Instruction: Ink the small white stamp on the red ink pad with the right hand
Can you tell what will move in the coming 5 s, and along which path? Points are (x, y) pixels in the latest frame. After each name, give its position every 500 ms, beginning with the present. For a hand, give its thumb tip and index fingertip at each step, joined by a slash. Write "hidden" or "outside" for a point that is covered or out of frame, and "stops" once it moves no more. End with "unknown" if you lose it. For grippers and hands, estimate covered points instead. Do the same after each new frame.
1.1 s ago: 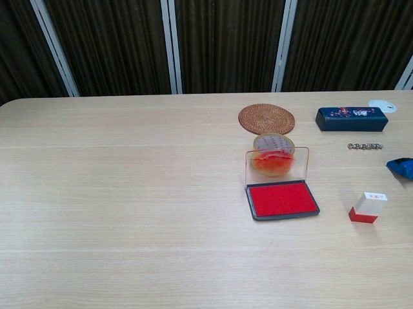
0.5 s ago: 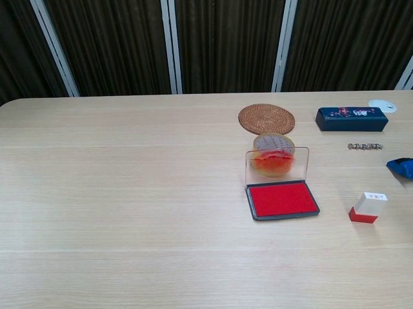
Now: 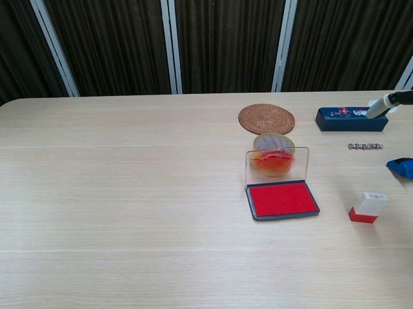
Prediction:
small white stamp with red base: (368, 208) (368, 208) (368, 208) (367, 208) (365, 209) (345, 185) (292, 164) (273, 177) (275, 183) (278, 190) (282, 184)
right robot hand: (412, 153)/(368, 116) (391, 195)/(362, 159) (384, 211)/(364, 188) (380, 211)/(366, 195) (370, 205)/(363, 196) (351, 182)/(343, 174) (299, 160)/(290, 151) (280, 174)/(271, 164) (281, 181)/(272, 172) (284, 187)/(275, 179) (288, 183)/(279, 173)

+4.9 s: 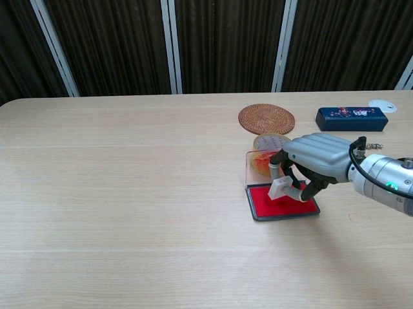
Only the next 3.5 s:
small white stamp with red base: (279, 191) (294, 156) (358, 178) (373, 201) (376, 213) stops
right robot hand: (285, 190)/(276, 181) (301, 153)/(292, 144) (367, 175)/(357, 167) (382, 200)/(369, 190) (389, 220)/(364, 194) (399, 212)/(371, 182) (412, 196)/(383, 164) outside

